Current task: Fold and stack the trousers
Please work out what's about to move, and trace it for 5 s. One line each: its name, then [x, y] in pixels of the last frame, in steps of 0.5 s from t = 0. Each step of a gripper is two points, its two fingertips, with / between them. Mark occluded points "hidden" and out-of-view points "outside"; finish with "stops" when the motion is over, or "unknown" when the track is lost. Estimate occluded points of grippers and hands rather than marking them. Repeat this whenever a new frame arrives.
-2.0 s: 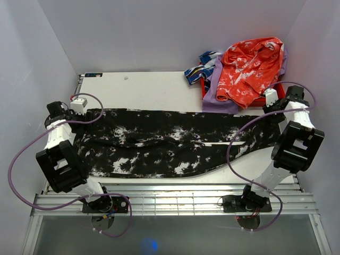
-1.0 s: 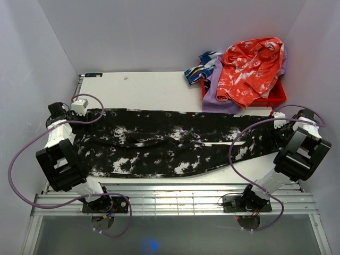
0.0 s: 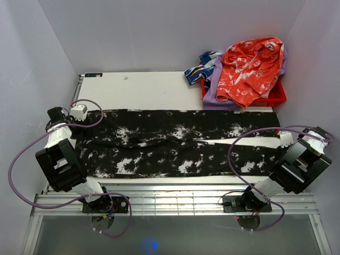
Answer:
black and white trousers: [176, 144] [177, 144] [177, 145] [177, 145] [177, 145] [177, 145] [177, 146] [177, 146] [177, 146] [173, 139] [167, 135]
robot's left gripper: [80, 134]/[93, 136] [86, 142]/[97, 146] [83, 145]/[93, 148] [77, 102]/[86, 103] [87, 105]/[94, 110] [93, 113]/[94, 115] [92, 114]/[93, 115] [92, 114]/[93, 115] [92, 114]/[93, 115] [83, 100]/[84, 101] [72, 94]/[74, 95]
robot's right gripper: [283, 170]/[285, 170] [284, 156]/[297, 152] [260, 146]/[266, 142] [253, 116]/[259, 113] [248, 129]/[253, 125] [246, 139]/[249, 134] [259, 115]/[265, 107] [266, 126]/[273, 117] [266, 124]/[267, 123] [272, 110]/[272, 110] [287, 112]/[287, 112]

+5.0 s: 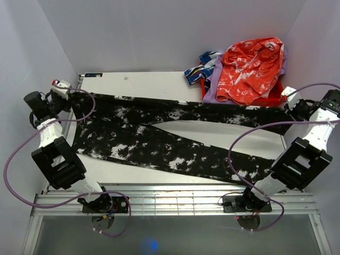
black and white trousers: [167, 135] [167, 133] [171, 142] [173, 148] [171, 149] [171, 149] [171, 149] [171, 149] [168, 139] stops
robot's left gripper: [72, 94]/[74, 95] [72, 93]/[73, 94] [71, 92]/[72, 93] [77, 121]/[79, 122] [71, 122]/[73, 123] [73, 132]/[83, 141] [83, 127]/[92, 134] [90, 139]/[98, 141] [86, 135]/[95, 136] stops
robot's right gripper: [287, 112]/[287, 112] [287, 105]/[287, 105] [291, 109]/[291, 109] [283, 154]/[283, 154] [275, 170]/[275, 170] [273, 180]/[287, 169] [268, 161]/[274, 150] [255, 170]/[261, 164] [258, 131]/[267, 125] [274, 147]/[285, 150] [268, 149]/[275, 152]

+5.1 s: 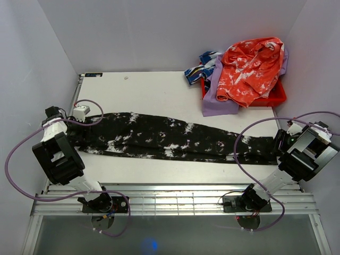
robot's left gripper: [85, 135]/[95, 138] [85, 135]/[95, 138] [84, 134]/[94, 137] [84, 135]/[94, 137] [84, 135]/[94, 138] [85, 134]/[95, 137] [120, 132]/[123, 143] [137, 140]/[137, 149] [137, 142]/[137, 142] [137, 124]/[137, 124] [136, 158]/[136, 158]
robot's right gripper: [266, 151]/[273, 154] [265, 156]/[265, 156] [269, 143]/[270, 144] [267, 148]/[274, 150] [267, 148]/[271, 149] [270, 144]/[270, 144] [273, 141]/[273, 141] [275, 141]/[275, 141] [277, 137]/[277, 137] [290, 109]/[290, 109] [281, 142]/[281, 142]

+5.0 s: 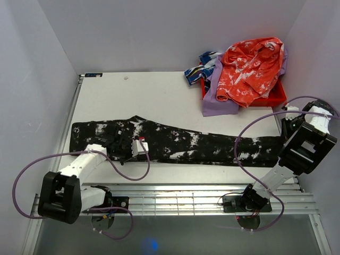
robot's left gripper: [137, 159]/[137, 159] [140, 154]/[142, 163] [129, 130]/[135, 137] [110, 128]/[119, 131] [99, 129]/[108, 131] [75, 138]/[85, 137] [71, 147]/[81, 145] [76, 143]/[76, 143] [76, 146]/[76, 146] [72, 145]/[78, 145] [79, 101]/[92, 108]
robot's right gripper: [281, 143]/[281, 143] [282, 136]/[296, 135] [284, 144]/[291, 145] [277, 147]/[284, 148] [278, 150]/[278, 150] [277, 147]/[277, 147] [278, 148]/[278, 148] [279, 148]/[279, 148] [279, 149]/[279, 149] [279, 149]/[279, 149] [272, 135]/[284, 134]

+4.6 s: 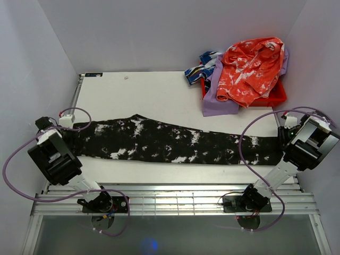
black and white trousers: [169, 143] [169, 143] [169, 143] [169, 144] [169, 142] [169, 139] [169, 138] [169, 138] [169, 138] [173, 138] [178, 137]
robot's left gripper: [70, 145]/[80, 145] [98, 95]/[109, 103] [136, 112]/[140, 115] [138, 118]/[142, 121] [137, 115]/[137, 115] [133, 108]/[140, 111] [95, 103]/[108, 107] [99, 125]/[112, 128] [97, 123]/[111, 125] [81, 133]/[95, 132] [82, 144]/[93, 144]
robot's right gripper: [275, 150]/[280, 151] [265, 128]/[275, 126] [232, 148]/[234, 148] [233, 152]/[234, 151] [234, 151]/[234, 151] [234, 150]/[236, 148] [265, 133]/[276, 132] [277, 145]/[287, 147] [275, 148]/[280, 150] [277, 145]/[277, 145] [285, 130]/[285, 130]

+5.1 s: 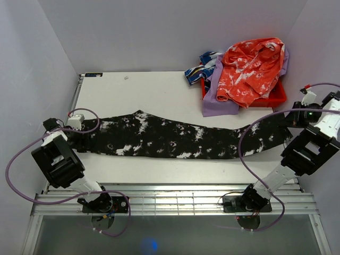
black and white trousers: [177, 137] [158, 137] [152, 137] [149, 137] [147, 137] [148, 137] stops
robot's left gripper: [82, 144]/[93, 145] [82, 144]/[94, 145] [82, 144]/[94, 145] [82, 143]/[93, 144] [82, 143]/[93, 143] [82, 143]/[94, 143] [97, 129]/[108, 132] [134, 121]/[142, 125] [146, 132]/[152, 132] [149, 135]/[153, 135] [153, 134]/[153, 134]
robot's right gripper: [279, 124]/[279, 125] [219, 111]/[219, 111] [180, 116]/[181, 116] [161, 124]/[161, 124] [152, 127]/[153, 127] [146, 129]/[150, 130] [162, 123]/[164, 122] [215, 121]/[223, 122] [217, 133]/[225, 136] [213, 133]/[220, 136] [213, 133]/[219, 136]

